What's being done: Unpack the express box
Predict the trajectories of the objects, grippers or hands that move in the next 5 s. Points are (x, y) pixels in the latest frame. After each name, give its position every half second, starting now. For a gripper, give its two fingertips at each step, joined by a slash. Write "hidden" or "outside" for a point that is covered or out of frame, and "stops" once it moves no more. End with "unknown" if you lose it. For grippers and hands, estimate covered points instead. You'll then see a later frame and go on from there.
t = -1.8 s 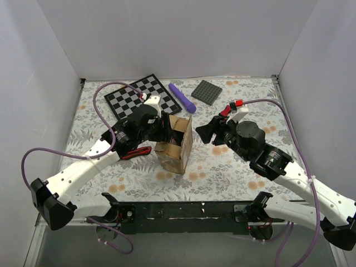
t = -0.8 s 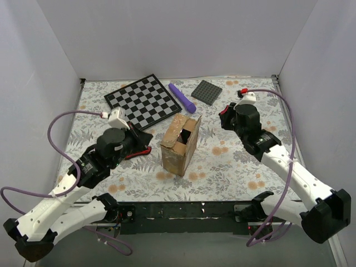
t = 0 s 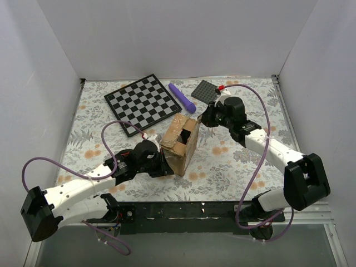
brown cardboard box: (180, 145) (180, 144) (178, 140) (180, 136) stops
robot's left gripper: (172, 172)/(173, 172) (162, 159)/(163, 158) (155, 141)/(156, 141) (157, 120)/(158, 119) (132, 117)/(146, 110) (123, 151)/(139, 144) (124, 153)/(139, 139) (128, 170)/(135, 153) (127, 167)/(135, 150) (128, 163)/(134, 149) (125, 163)/(132, 146)
robot's right gripper: (199, 117)/(199, 117) (199, 130)/(199, 130) (198, 140)/(198, 140) (192, 150)/(192, 150) (197, 145)/(203, 143) (202, 151)/(208, 148) stops

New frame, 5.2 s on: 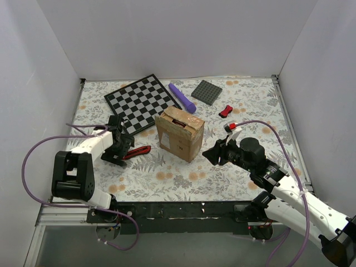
red and black utility knife: (135, 153) (131, 140) (128, 128) (139, 97) (168, 82) (203, 100) (207, 108) (207, 112) (215, 111) (220, 122) (219, 145)
robot's left gripper: (125, 164)/(132, 147) (127, 163)/(131, 154) (122, 151)/(124, 145) (114, 88)/(115, 80) (182, 92)/(186, 87) (199, 94)/(205, 90) (201, 101)/(206, 98) (202, 104)/(207, 100) (201, 104)/(207, 101) (167, 92)/(183, 86) (147, 106)/(162, 102)
robot's right gripper: (203, 152)/(208, 149) (203, 152)/(209, 150) (204, 147)/(209, 144) (205, 138)/(213, 128) (209, 128)/(218, 115) (210, 112)/(224, 104) (205, 112)/(215, 107) (201, 112)/(207, 109) (202, 112)/(206, 111) (219, 122)/(222, 121) (214, 146)/(216, 146)

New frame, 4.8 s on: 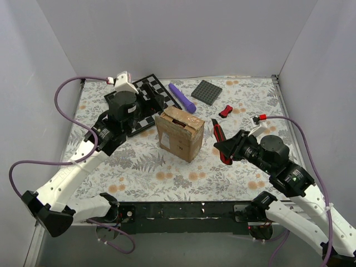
red and black utility knife: (222, 142) (214, 149) (214, 149) (215, 150) stops
robot's left gripper: (146, 102)/(163, 96) (165, 96)/(178, 96) (174, 110)/(187, 111) (162, 94)/(179, 93) (144, 106)/(163, 101) (154, 127)/(169, 120) (158, 124)/(170, 119) (152, 120)/(168, 116) (157, 119)/(171, 117) (165, 120)/(169, 119) (161, 120)/(162, 120)
robot's right gripper: (216, 143)/(218, 143) (207, 151)/(209, 152) (208, 150)/(210, 151) (209, 151)/(211, 152) (212, 152)/(214, 152) stops

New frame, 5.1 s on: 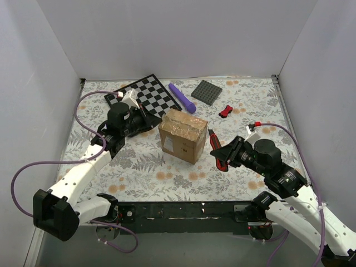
red and black utility knife: (218, 150) (212, 152) (213, 150) (211, 151) (208, 152) (205, 154) (207, 158) (208, 162) (210, 163) (207, 152) (207, 152)
robot's left gripper: (160, 119)/(161, 119) (158, 119)/(160, 118) (156, 123)/(166, 120) (161, 123)/(165, 122) (160, 123)/(163, 122) (159, 123)/(162, 121) (156, 122)/(159, 121) stops
robot's right gripper: (211, 152)/(213, 153) (206, 152)/(208, 154) (207, 151)/(208, 152) (205, 150)/(207, 151) (201, 152)/(203, 153) (198, 156)/(199, 158) (197, 161)/(199, 163) (199, 169)/(200, 170) (202, 166)/(203, 167) (199, 154)/(201, 156) (199, 153)/(200, 154)

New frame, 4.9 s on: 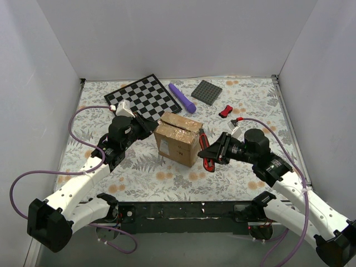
red and black utility knife: (206, 151) (208, 156) (208, 155) (207, 155) (208, 155) (208, 155) (207, 155) (207, 155) (205, 155) (203, 157) (202, 161)
robot's right gripper: (199, 153)/(200, 154) (200, 158)/(202, 160) (200, 158)/(201, 159) (200, 157)/(201, 158) (200, 157)/(202, 158) (200, 158)/(201, 159) (200, 157)/(201, 158) (200, 156)/(201, 158) (198, 157)/(199, 158) (194, 158)/(195, 160) (193, 167)/(194, 168)

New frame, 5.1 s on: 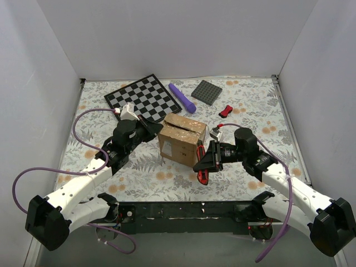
red and black utility knife: (202, 162) (206, 165) (215, 156) (213, 158) (210, 155) (208, 153) (206, 150) (206, 147) (206, 134) (209, 133) (204, 132)
robot's left gripper: (161, 125)/(162, 125) (159, 125)/(162, 123) (146, 114)/(157, 108) (155, 103)/(163, 99) (195, 118)/(197, 122) (207, 133)/(210, 136) (208, 135)/(209, 136) (205, 131)/(205, 132) (196, 120)/(197, 119) (197, 120)/(198, 120) (191, 122)/(192, 121)
robot's right gripper: (193, 168)/(194, 169) (197, 171)/(198, 172) (206, 164)/(208, 164) (204, 166)/(206, 165) (197, 158)/(198, 157) (197, 157)/(197, 156) (197, 158)/(198, 156) (197, 154)/(199, 151) (205, 144)/(211, 143) (206, 132)/(208, 132) (210, 130)/(210, 130)

